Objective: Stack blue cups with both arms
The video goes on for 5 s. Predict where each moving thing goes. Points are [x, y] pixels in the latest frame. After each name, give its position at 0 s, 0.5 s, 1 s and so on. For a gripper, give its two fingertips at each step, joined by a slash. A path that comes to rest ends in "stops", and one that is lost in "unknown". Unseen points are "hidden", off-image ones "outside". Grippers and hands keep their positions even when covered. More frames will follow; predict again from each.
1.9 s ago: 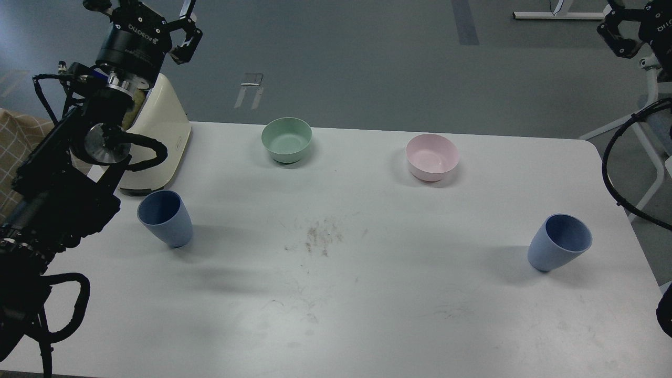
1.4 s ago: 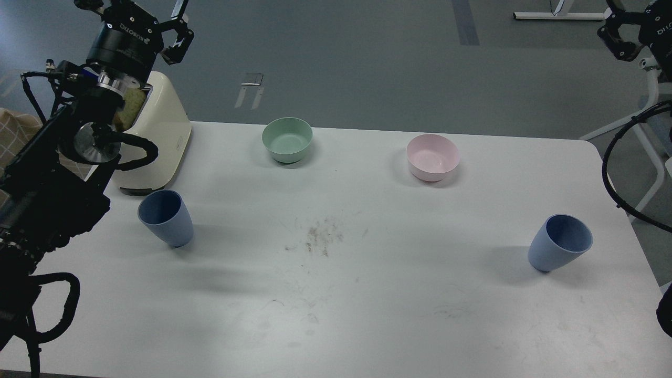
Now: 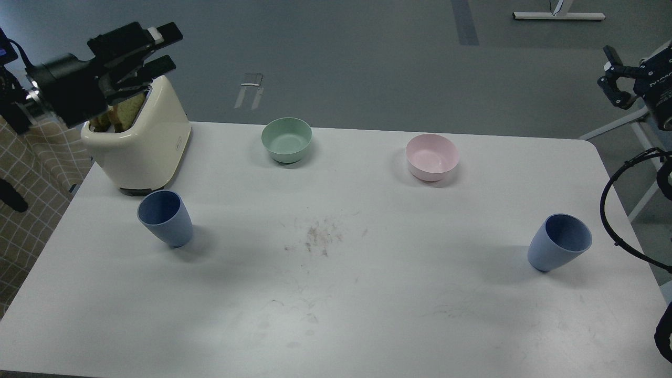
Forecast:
blue cup: [166, 218] [166, 218] [166, 218] [168, 218] [207, 157] [268, 165] [317, 192] [346, 207] stops
robot's left gripper: [176, 40]/[169, 65] [156, 158]/[127, 149] [154, 199]/[131, 191] [157, 199]/[157, 199] [170, 145]/[170, 145] [317, 152]/[317, 152] [343, 178]/[343, 178] [351, 192]/[333, 173] [341, 71]/[316, 75] outside outside/[151, 2]
robot's right gripper: outside/[613, 41] outside/[624, 36] outside/[625, 36] outside/[625, 37] outside/[633, 47] outside outside outside outside outside [610, 72]/[650, 87]

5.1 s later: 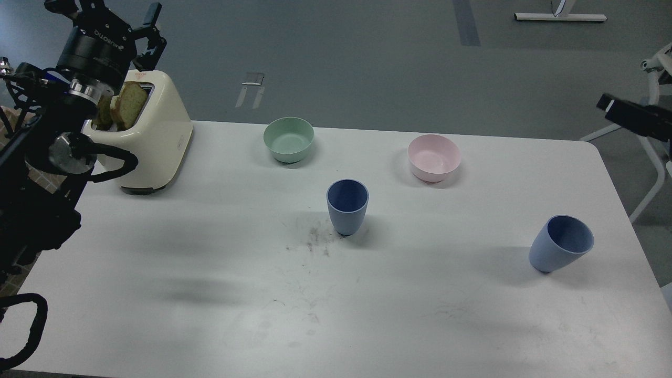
blue cup: [560, 243] [560, 243] [558, 243] [564, 222] [559, 137] [456, 66] [342, 143] [343, 173] [349, 177] [351, 185] [346, 190]
robot's left gripper: outside/[154, 2] outside outside outside outside outside/[185, 5] outside/[197, 15] stops
robot's right gripper: [602, 96]/[644, 109] [584, 191]/[627, 195] [575, 229]/[593, 230] [577, 227]/[577, 227] [635, 97]/[635, 97] [431, 52]/[431, 52] [361, 125]/[361, 125] [359, 156]/[359, 156] [366, 158]/[366, 158] [360, 166]/[374, 161] [355, 129]/[387, 122]

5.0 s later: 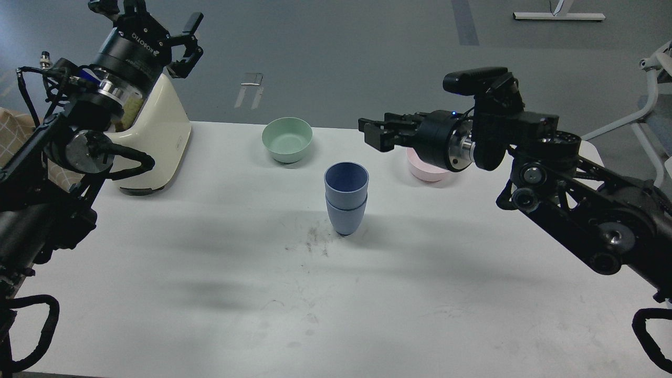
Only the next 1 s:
robot's right gripper: [354, 123]/[388, 117] outside outside

